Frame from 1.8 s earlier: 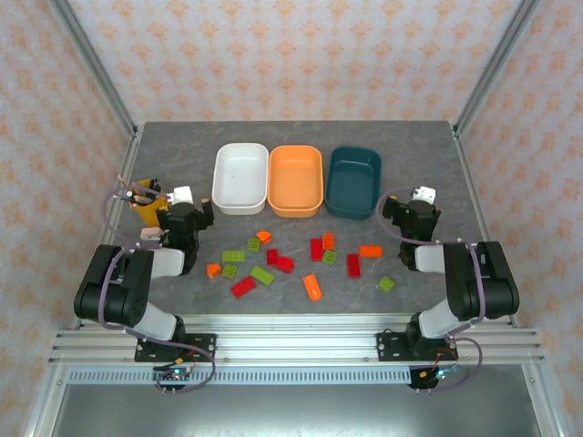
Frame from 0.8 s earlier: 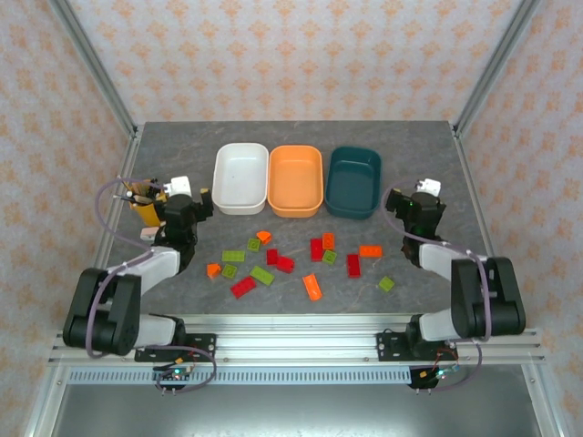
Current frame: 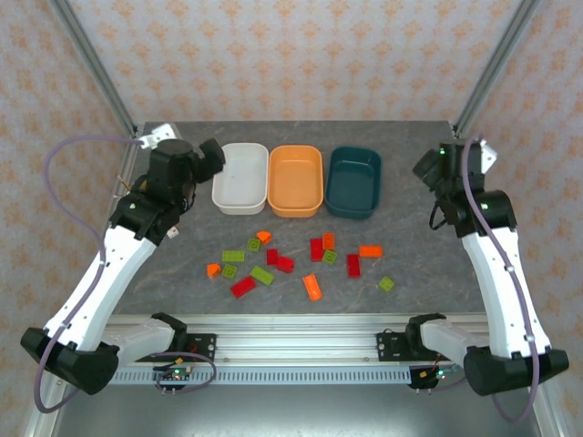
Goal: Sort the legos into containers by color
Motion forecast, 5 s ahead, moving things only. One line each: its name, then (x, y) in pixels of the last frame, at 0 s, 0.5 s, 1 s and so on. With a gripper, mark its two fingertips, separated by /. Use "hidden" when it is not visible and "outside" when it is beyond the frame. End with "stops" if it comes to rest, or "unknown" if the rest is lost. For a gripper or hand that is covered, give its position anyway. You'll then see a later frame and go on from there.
small green square brick: (386, 284) (386, 284) (386, 284) (386, 284) (383, 260) (364, 201) (353, 192) stops
robot's left gripper: (174, 162)/(209, 145) (228, 234)/(261, 235) (247, 252)/(279, 256) (252, 253)/(282, 257) (252, 252)/(283, 253) (248, 201)/(278, 190) (250, 188)/(279, 175) (221, 211)/(252, 198) (187, 268)/(218, 258) (197, 267)/(222, 261) (200, 272)/(220, 267)
robot's right gripper: (432, 162)/(460, 185) (400, 251)/(420, 268) (381, 274)/(399, 290) (380, 278)/(392, 289) (383, 264)/(390, 270) (362, 191)/(369, 195) (348, 190)/(357, 194) (331, 174)/(346, 178) (291, 240)/(307, 238) (280, 243)/(297, 241) (280, 242)/(297, 241)

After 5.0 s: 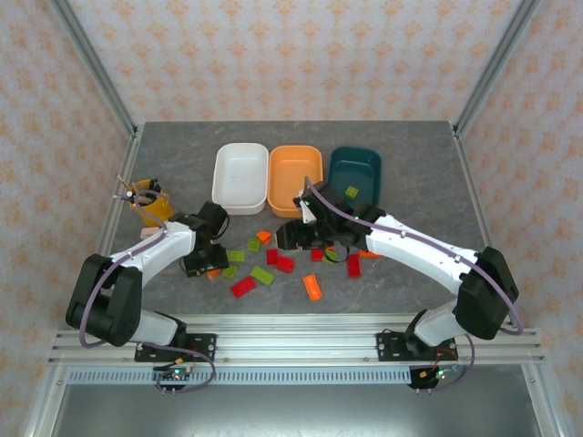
small orange rounded brick: (213, 270) (211, 273) (219, 235) (226, 198) (231, 190) (234, 190) stops
small green brick: (230, 270) (250, 269) stops
long red brick: (353, 265) (353, 265) (353, 265) (353, 265) (353, 265) (353, 265) (353, 265) (354, 265) (354, 265) (350, 258) (321, 208)
robot's left gripper: (200, 272)/(220, 267) (204, 275)/(219, 271) (203, 266)/(214, 262) (220, 197)/(230, 194) (232, 188)/(242, 185) (227, 185)/(248, 180) (221, 179)/(246, 172) (220, 245)/(248, 237) (226, 261)/(252, 250) (228, 260)/(253, 249) (224, 225)/(249, 207)
robot's right gripper: (280, 242)/(297, 241) (279, 241)/(297, 241) (281, 239)/(298, 238) (296, 209)/(316, 213) (309, 172)/(333, 186) (341, 200)/(364, 214) (355, 207)/(376, 221) (342, 238)/(366, 246) (348, 265)/(368, 267) (348, 268)/(359, 269) (315, 210)/(324, 211)

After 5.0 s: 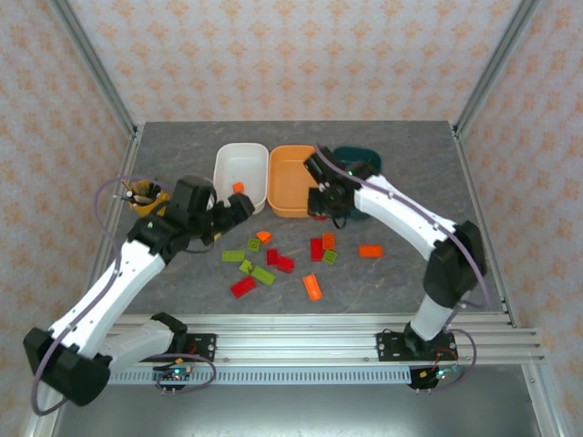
long red brick: (321, 208) (307, 197) (296, 188) stops
small orange rounded brick: (264, 237) (264, 237) (264, 237) (264, 237) (264, 237) (262, 235) hidden (234, 198) stops
robot's left gripper: (224, 226)/(250, 208) (221, 189)/(246, 170) (224, 205)/(249, 195) (249, 229)/(271, 235) (253, 233)/(270, 240) (258, 236)/(268, 239) (250, 203)/(260, 205) (228, 197)/(238, 197) (226, 197)/(243, 198) (219, 183)/(245, 181) (230, 237)/(256, 232)
robot's right gripper: (316, 211)/(325, 212) (290, 190)/(299, 191) (287, 185)/(302, 186) (321, 226)/(339, 230) (330, 241)/(350, 249) (329, 242)/(348, 250) (323, 222)/(341, 228) (281, 187)/(310, 199) (277, 185)/(305, 198) (306, 206)/(331, 214) (319, 267)/(346, 267)

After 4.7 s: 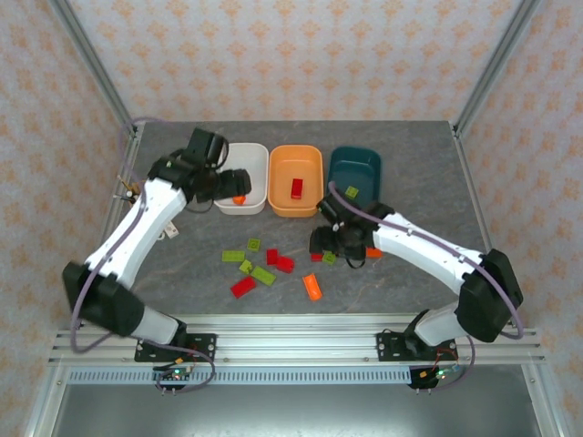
small green square brick: (330, 257) (330, 257) (330, 258) (332, 260) (336, 234) (342, 218) (347, 203) stops
robot's left gripper: (217, 191)/(244, 186) (228, 242)/(253, 235) (230, 241)/(254, 233) (234, 241)/(258, 233) (244, 233)/(268, 225) (267, 196)/(291, 186) (260, 197)/(286, 188) (244, 218)/(270, 210) (227, 238)/(253, 230) (227, 254)/(250, 247) (237, 254)/(258, 248)
robot's right gripper: (317, 248)/(344, 252) (321, 269)/(345, 269) (321, 255)/(339, 256) (327, 259)/(339, 261) (335, 235)/(344, 237) (344, 196)/(353, 198) (340, 199)/(356, 203) (344, 175)/(362, 179) (324, 227)/(346, 229) (319, 250)/(342, 252) (316, 248)/(338, 250)

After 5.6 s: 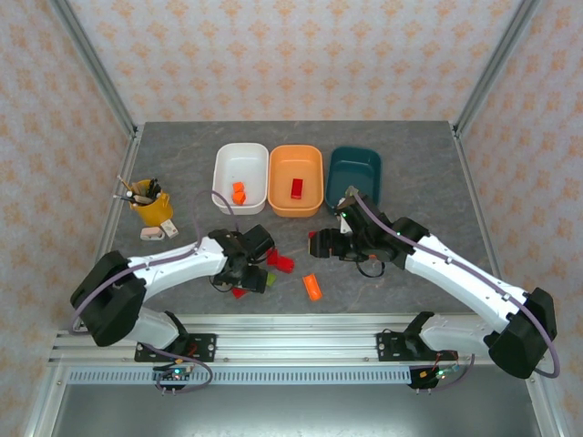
long red brick: (243, 287) (244, 289) (260, 251) (277, 209) (283, 193) (284, 198) stops
long orange brick: (312, 287) (312, 287) (312, 287) (312, 287) (312, 287) (312, 287) (312, 287) (312, 287) (311, 282) (311, 269) (290, 235)
robot's left gripper: (229, 281)/(256, 286) (239, 286)/(255, 290) (239, 279)/(249, 281) (271, 195)/(282, 195) (277, 193)/(287, 194) (274, 194)/(292, 194) (265, 192)/(290, 184) (296, 280)/(325, 268) (302, 290)/(324, 282) (308, 280)/(317, 277) (258, 189)/(267, 185)
robot's right gripper: (314, 248)/(336, 250) (314, 248)/(336, 250) (316, 241)/(338, 244) (332, 185)/(352, 196) (339, 182)/(358, 196) (340, 191)/(359, 205) (339, 197)/(361, 207) (349, 254)/(371, 266) (353, 261)/(375, 273) (352, 257)/(373, 270) (325, 212)/(342, 225)

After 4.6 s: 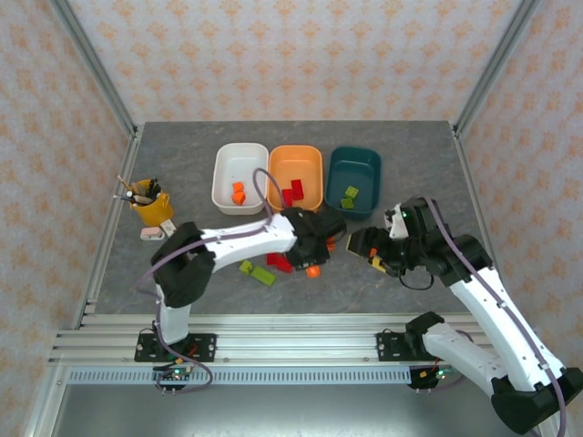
small green brick: (246, 267) (246, 267) (246, 267) (246, 267) hidden hidden hidden hidden hidden hidden (338, 187)
long orange brick: (311, 265) (282, 224) (253, 183) (255, 184) (255, 184) (255, 184) (255, 184) hidden (255, 184) stops
robot's left gripper: (305, 264)/(315, 261) (248, 175)/(257, 172) (245, 183)/(258, 180) (235, 170)/(255, 163) (169, 232)/(194, 215) (152, 275)/(176, 253) (159, 279)/(182, 257) (198, 237)/(221, 219) (246, 206)/(270, 193) (248, 205)/(273, 192) (239, 212)/(265, 201)
robot's right gripper: (349, 247)/(368, 260) (309, 202)/(327, 214) (288, 177)/(307, 190) (275, 201)/(297, 203) (236, 270)/(255, 257) (242, 276)/(257, 263) (244, 272)/(253, 265) (282, 206)/(294, 203) (338, 188)/(349, 190) (335, 186)/(349, 190) (336, 164)/(354, 170)

